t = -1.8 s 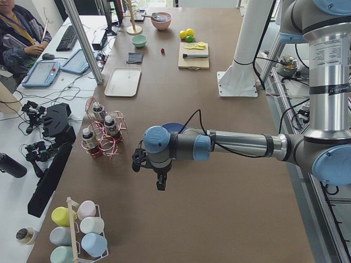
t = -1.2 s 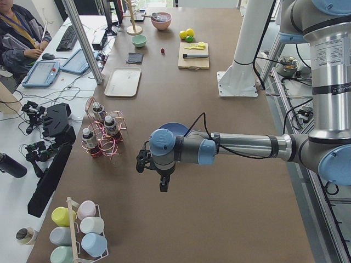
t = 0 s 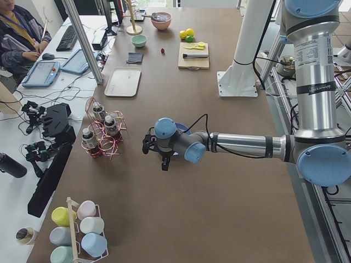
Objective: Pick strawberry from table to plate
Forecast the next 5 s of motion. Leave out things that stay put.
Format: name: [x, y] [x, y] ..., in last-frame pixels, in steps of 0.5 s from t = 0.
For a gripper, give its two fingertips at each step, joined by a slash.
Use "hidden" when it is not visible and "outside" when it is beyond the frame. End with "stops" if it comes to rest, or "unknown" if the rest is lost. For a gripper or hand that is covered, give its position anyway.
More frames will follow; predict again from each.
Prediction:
blue plate: [172, 139] [172, 139] [172, 139] [173, 137] [172, 134] [168, 113] [166, 94] [172, 84] [177, 73] [178, 77] [180, 80]
left gripper: [165, 170]/[165, 167] [165, 165]/[166, 161] [166, 159]/[167, 156] [166, 157]/[166, 154] [165, 152]/[165, 149] [163, 129]/[164, 126] [164, 108]/[164, 105] [172, 97]/[172, 94] [180, 85]/[180, 83] [182, 89]/[182, 86] [183, 92]/[183, 89]
right gripper: outside outside outside outside [178, 9]/[178, 7] [173, 14]/[173, 12] [169, 20]/[169, 18] [165, 32]/[165, 30] [162, 44]/[162, 42] [162, 49]/[162, 47] [163, 53]/[163, 50]

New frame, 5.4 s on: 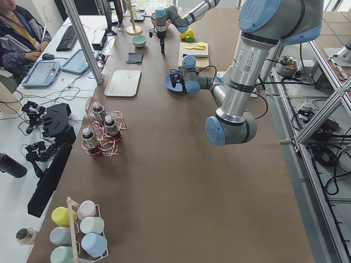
red strawberry: [163, 51] [165, 56] [168, 60] [173, 66] [182, 77] [182, 80] stops
left gripper: [184, 93]/[184, 90] [182, 98]/[182, 95] [180, 103]/[180, 101] [177, 110]/[177, 108] [170, 121]/[171, 118] [170, 121]/[170, 118] [168, 124]/[168, 122] [158, 138]/[159, 135] [152, 156]/[153, 153] [155, 184]/[156, 181] [155, 192]/[156, 188]
right gripper: [163, 53]/[163, 50] [165, 57]/[165, 55] [168, 62]/[168, 60] [173, 68]/[173, 66] [181, 78]/[181, 76] [180, 78]/[180, 76] [178, 73]/[178, 71] [170, 49]/[170, 47] [166, 28]/[165, 26] [169, 13]/[169, 11] [170, 11]/[170, 9]

